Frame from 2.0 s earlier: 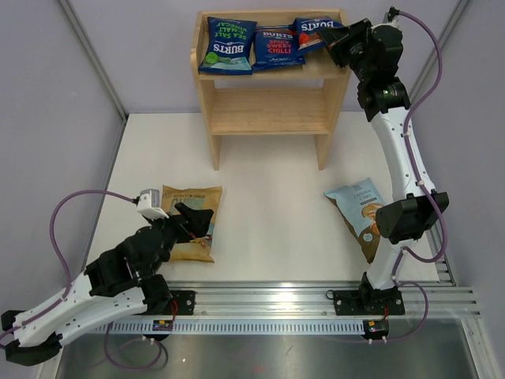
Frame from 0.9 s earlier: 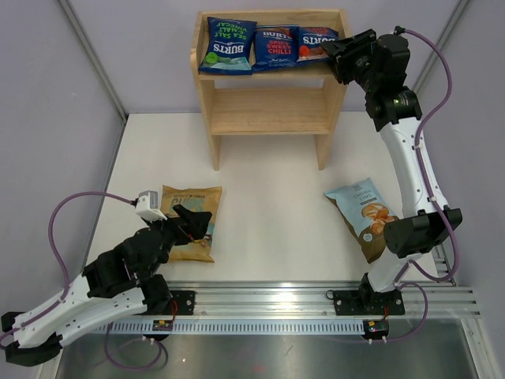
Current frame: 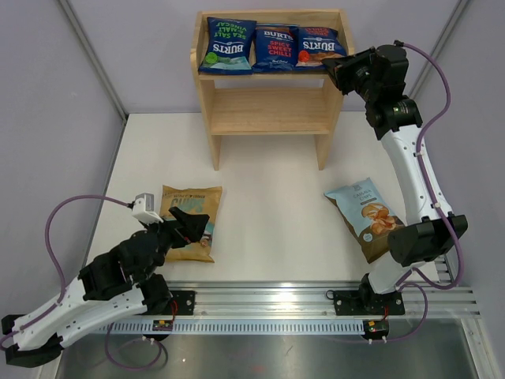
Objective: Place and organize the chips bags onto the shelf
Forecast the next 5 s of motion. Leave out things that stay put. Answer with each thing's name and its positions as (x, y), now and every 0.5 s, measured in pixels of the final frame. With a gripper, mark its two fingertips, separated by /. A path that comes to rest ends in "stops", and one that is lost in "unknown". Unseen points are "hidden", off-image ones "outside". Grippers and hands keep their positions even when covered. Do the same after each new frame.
yellow kettle cooked chips bag: (186, 224) (186, 224) (186, 224) (186, 224) (186, 224) (186, 224) (186, 224) (200, 233) (228, 245) (241, 242) (237, 233)
robot's left gripper: (184, 220)/(206, 215) (185, 220)/(206, 215) (182, 219)/(206, 214) (167, 208)/(194, 199) (139, 216)/(161, 197) (133, 205)/(157, 188) (147, 213)/(172, 202) (177, 224)/(199, 214) (209, 237)/(229, 226) (234, 229)/(239, 227) (225, 217)/(225, 217)
robot's right gripper: (325, 61)/(325, 63) (324, 60)/(324, 62) (330, 52)/(332, 67) (338, 74)/(351, 95) (319, 172)/(334, 174) (316, 225)/(326, 213) (317, 250)/(319, 231) (319, 260)/(318, 237) (317, 254)/(317, 233) (309, 238)/(313, 225) (292, 217)/(300, 223)

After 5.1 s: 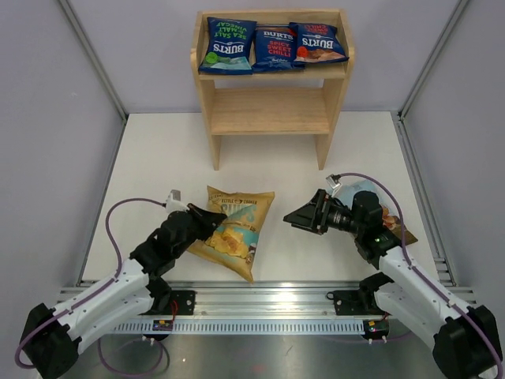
yellow kettle cooked chips bag: (234, 231) (236, 212) (246, 206) (256, 202) (265, 199) (270, 202) (268, 217) (266, 224) (265, 230) (256, 216) (254, 195)
robot's left gripper: (224, 215)/(224, 214) (221, 198)/(221, 197) (234, 189)/(234, 189) (240, 187)/(240, 187) (246, 185)/(247, 179) (224, 180)/(240, 186) (225, 201)/(239, 222) (244, 212)/(249, 238) (253, 219)/(253, 230) (238, 204)/(240, 210) (226, 187)/(227, 188)
robot's right gripper: (284, 219)/(292, 223) (259, 236)/(267, 231) (260, 239)/(271, 230) (261, 247)/(271, 235) (267, 242)/(268, 239) (275, 249)/(276, 246) (285, 268)/(283, 263) (289, 278)/(287, 274) (292, 278)/(290, 273) (293, 268)/(291, 235) (288, 227)/(294, 217)

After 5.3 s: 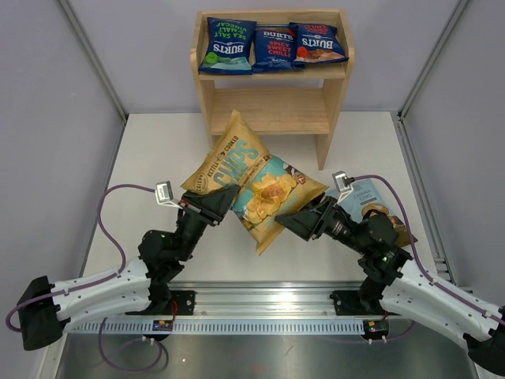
yellow kettle cooked chips bag: (252, 181) (253, 182) (256, 185) (267, 169) (277, 135) (276, 109) (257, 100) (242, 98) (240, 99) (240, 101) (241, 104)
robot's left gripper: (236, 184)/(237, 184) (238, 185)/(238, 185) (237, 191)/(238, 191) (210, 202)/(220, 194) (204, 210)/(225, 210) (185, 214)/(207, 226) (160, 217)/(183, 227) (155, 217)/(177, 227) stops
robot's right gripper: (277, 216)/(277, 210) (275, 208)/(278, 203) (276, 211)/(278, 209) (281, 195)/(284, 194) (285, 152)/(289, 153) (277, 124)/(281, 127) (254, 117)/(259, 120) (237, 115)/(241, 119) (231, 115)/(242, 125) (238, 117)/(252, 131) (254, 125)/(270, 141)

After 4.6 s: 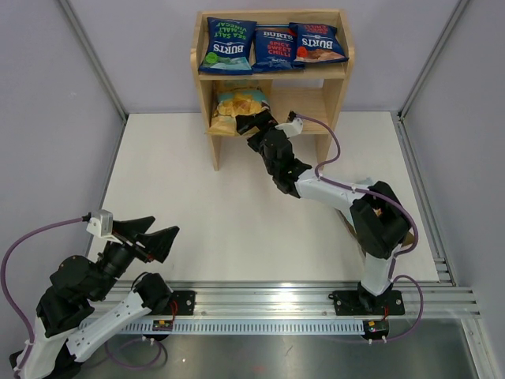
light blue cassava chips bag: (370, 218) (370, 218) (370, 218) (370, 218) (370, 218) (371, 218) (374, 219) (373, 221) (349, 232) (309, 229) (270, 197)
robot's left gripper: (154, 217)/(176, 226) (153, 217)/(176, 225) (165, 215)/(189, 218) (231, 217)/(252, 212) (288, 205)/(306, 195) (319, 207)/(334, 194) (337, 202)/(351, 189) (346, 200)/(351, 196) (326, 214)/(328, 214) (284, 213)/(285, 212) (236, 191)/(236, 191)
robot's right gripper: (239, 117)/(255, 132) (259, 124)/(275, 140) (294, 141)/(315, 154) (332, 189)/(357, 195) (354, 222)/(375, 223) (372, 236)/(388, 233) (381, 245)/(395, 241) (382, 245)/(395, 241) (377, 244)/(391, 240) (352, 235)/(369, 235) (319, 227)/(333, 228)

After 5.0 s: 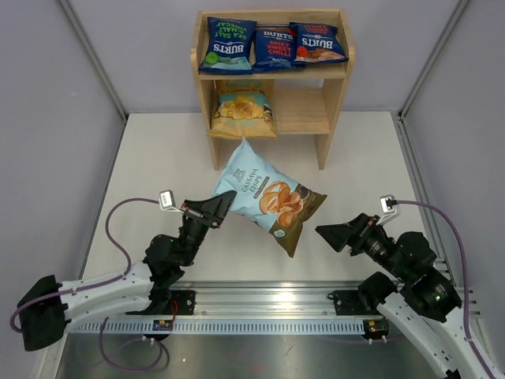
light blue cassava chips bag: (267, 195) (252, 188) (263, 184) (271, 186) (281, 187) (288, 187) (287, 190) (282, 181) (280, 165) (287, 139) (294, 114)
robot's left gripper: (234, 191)/(234, 191) (217, 185)/(217, 185) (225, 179)/(225, 179) (233, 180)/(233, 180) (242, 178)/(241, 178) (247, 175)/(246, 175) (248, 177)/(243, 180) (227, 193)/(234, 187) (194, 204)/(212, 198) (178, 209)/(203, 209) (178, 218)/(202, 225)
robot's right gripper: (317, 227)/(330, 227) (290, 225)/(295, 219) (299, 221)/(300, 211) (308, 220)/(306, 209) (306, 224)/(300, 208) (314, 222)/(305, 204) (310, 215)/(307, 207) (300, 203)/(298, 199) (291, 184)/(292, 183) (300, 154)/(301, 155) (304, 129)/(305, 132)

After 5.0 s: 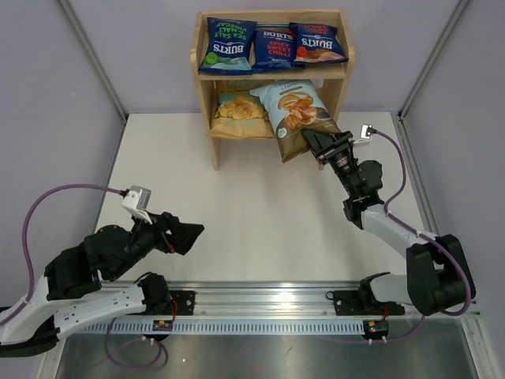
light blue cassava chips bag: (294, 114) (304, 100) (301, 94) (301, 96) (302, 99) stops
robot's left gripper: (178, 218)/(202, 225) (170, 216)/(194, 229) (164, 217)/(186, 229) (164, 217)/(186, 230) (163, 217)/(184, 230) (162, 217)/(184, 230) (161, 217)/(182, 229) (162, 214)/(189, 221) (153, 205)/(184, 203) (143, 204)/(172, 197) (142, 205)/(171, 200)
robot's right gripper: (304, 129)/(305, 133) (306, 111)/(307, 115) (300, 102)/(302, 107) (301, 108)/(303, 113) (299, 113)/(302, 119) (299, 115)/(304, 126) (299, 117)/(306, 132) (305, 122)/(313, 139) (313, 143)/(331, 156) (334, 162)/(363, 166) (357, 187)/(389, 190)

